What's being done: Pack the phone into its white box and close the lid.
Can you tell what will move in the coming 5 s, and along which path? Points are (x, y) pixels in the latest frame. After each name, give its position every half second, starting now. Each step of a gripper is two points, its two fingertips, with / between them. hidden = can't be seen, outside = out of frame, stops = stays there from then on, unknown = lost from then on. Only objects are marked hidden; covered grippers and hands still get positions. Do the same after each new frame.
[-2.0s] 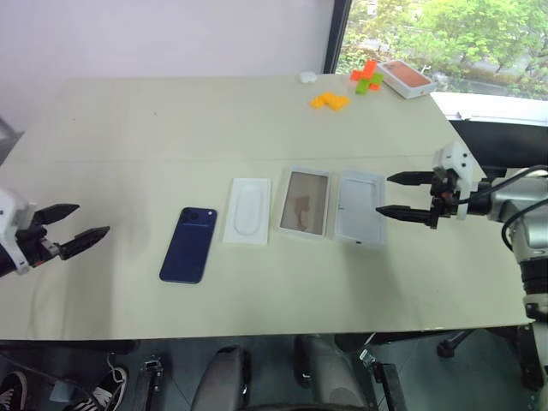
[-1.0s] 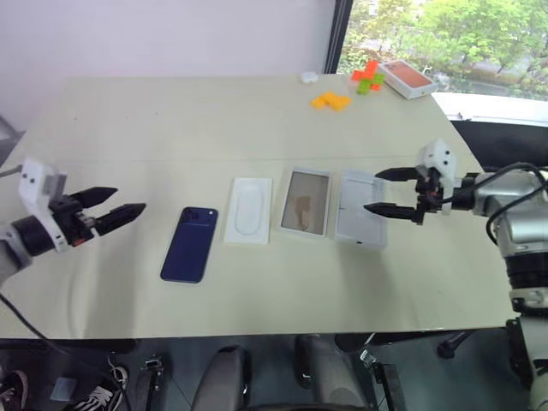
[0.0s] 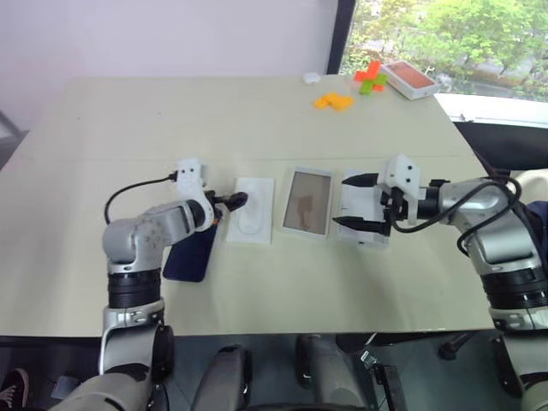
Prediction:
white moulded insert tray: (248, 211) (253, 211) (258, 205) (268, 191) (294, 188) (307, 194) (312, 198) (310, 203) stops
left gripper: (247, 196)/(232, 203) (253, 198)/(241, 204) (247, 196)/(243, 200) (255, 183)/(252, 186) (281, 179)/(278, 182) (295, 184)/(292, 187) (302, 187)/(299, 190) (317, 184)/(295, 186) (308, 196)/(289, 196) (252, 180)/(227, 161) (236, 181)/(211, 159)
right gripper: (332, 219)/(342, 182) (331, 217)/(341, 180) (332, 216)/(342, 179) (339, 218)/(349, 182) (350, 222)/(360, 188) (354, 224)/(365, 190) (354, 222)/(365, 187) (355, 221)/(366, 187) (350, 214)/(363, 180) (328, 184)/(332, 176) (306, 189)/(309, 186)

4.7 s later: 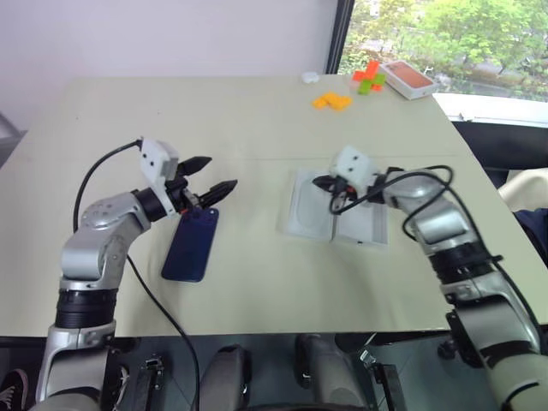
white moulded insert tray: (310, 203) (309, 203) (308, 204) (308, 204) (299, 209) (297, 222) (301, 228) stops
white box base with brown interior: (309, 204) (309, 204) (309, 204) (309, 204) (299, 210) (297, 223) (301, 229) stops
left gripper: (237, 181)/(212, 158) (235, 182)/(210, 159) (233, 182)/(207, 160) (220, 189)/(195, 169) (218, 190)/(193, 171) (217, 189)/(191, 170) (216, 188)/(190, 169) (202, 203)/(181, 193) (185, 222)/(170, 223) (183, 228)/(170, 234) (193, 227)/(179, 233)
right gripper: (312, 182)/(314, 179) (303, 194)/(305, 191) (294, 206)/(295, 204) (301, 196)/(302, 194) (285, 219)/(286, 217) (286, 244)/(287, 241) (296, 238)/(297, 236) (272, 236)/(274, 234) (240, 237)/(242, 234) (219, 240)/(220, 237) (205, 237)/(206, 234)

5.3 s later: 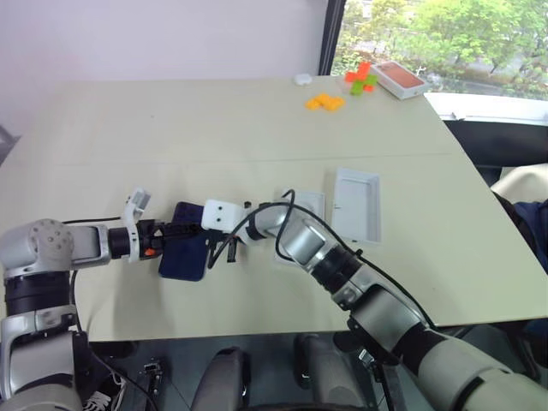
dark blue phone: (187, 241) (188, 241) (187, 230) (249, 220) (286, 213) (299, 221) (292, 224) (290, 223) (298, 228) stops
left gripper: (202, 229)/(188, 235) (196, 244)/(191, 245) (198, 229)/(193, 233) (259, 221)/(253, 224) (297, 214)/(292, 217) (317, 216)/(308, 218) (316, 219)/(300, 221) (307, 213)/(292, 217) (308, 224)/(287, 224) (286, 221)/(266, 217) (257, 210)/(235, 198)
right gripper: (205, 236)/(206, 234) (208, 235)/(209, 232) (227, 195)/(235, 178) (333, 235)/(337, 200) (340, 228)/(348, 192) (338, 226)/(348, 191) (334, 223)/(344, 188) (329, 221)/(339, 185) (328, 218)/(339, 183) (326, 216)/(337, 181) (314, 210)/(323, 184)

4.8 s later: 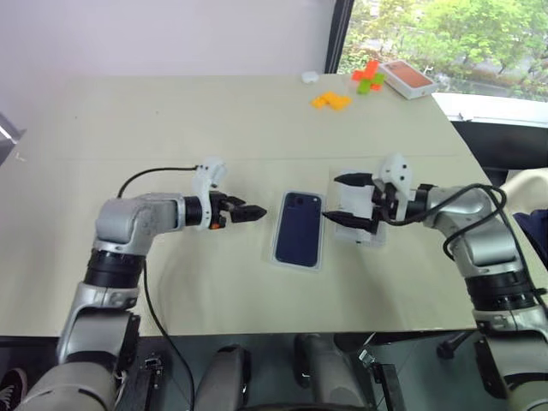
white box lid with blue phone picture: (361, 209) (361, 209) (361, 209) (361, 209) (361, 209) (361, 208) (365, 202) (369, 204) (369, 211) (370, 213) (373, 214)
left gripper: (266, 212)/(246, 203) (242, 208)/(220, 190) (232, 208)/(211, 185) (233, 215)/(216, 187) (230, 235)/(218, 202) (231, 241)/(219, 207) (234, 236)/(222, 202) (237, 235)/(225, 201) (240, 235)/(227, 202) stops
right gripper: (322, 213)/(334, 179) (302, 204)/(308, 192) (307, 194)/(317, 184) (319, 193)/(331, 187) (325, 198)/(337, 198) (327, 202)/(341, 203) (330, 204)/(342, 205) (335, 209)/(345, 211) (334, 216)/(345, 218) (331, 217)/(344, 217) (335, 220)/(346, 220)

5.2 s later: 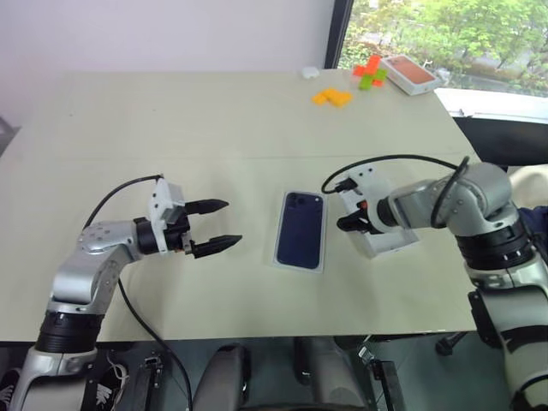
white box lid with blue phone picture: (375, 214) (368, 206) (337, 140) (283, 127) (271, 158) (247, 208) (253, 206) (259, 210) (268, 211) (278, 214) (291, 221)
left gripper: (242, 236)/(230, 204) (244, 233)/(231, 201) (243, 226)/(228, 194) (240, 222)/(223, 191) (228, 213)/(211, 184) (228, 207)/(210, 182) (229, 203)/(218, 190) (247, 205)/(245, 203) (259, 207)/(257, 205) (271, 210)/(269, 208) (287, 214)/(285, 212)
right gripper: (337, 223)/(347, 223) (337, 209)/(343, 210) (319, 135)/(323, 137) (274, 122)/(277, 127) (265, 146)/(269, 151) (240, 196)/(244, 200) (247, 193)/(250, 197) (253, 195)/(258, 199) (263, 198)/(270, 206) (285, 218)/(298, 221) (323, 236)/(335, 208)

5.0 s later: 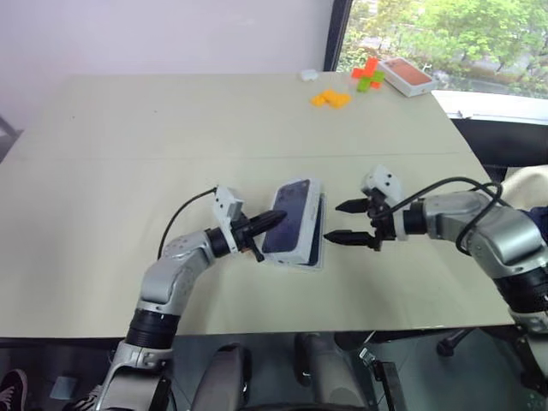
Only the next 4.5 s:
white box lid with blue phone picture: (291, 221) (291, 224) (293, 224) (296, 225) (302, 225) (306, 226) (308, 227) (308, 227) (306, 229) (304, 230)
left gripper: (287, 214)/(285, 212) (277, 195)/(276, 193) (256, 211)/(254, 209) (264, 216)/(262, 214) (275, 219)/(274, 217) (282, 218)/(280, 217) (284, 218)/(282, 217) (286, 213)/(284, 212) (293, 216)/(291, 214) (301, 218)/(299, 217)
right gripper: (323, 236)/(335, 208) (322, 213)/(338, 187) (333, 206)/(335, 205) (332, 214)/(333, 211) (331, 219)/(333, 216) (333, 222)/(334, 220) (334, 224)/(335, 221) (335, 226)/(337, 224) (331, 225)/(332, 223) (326, 224)/(328, 223)

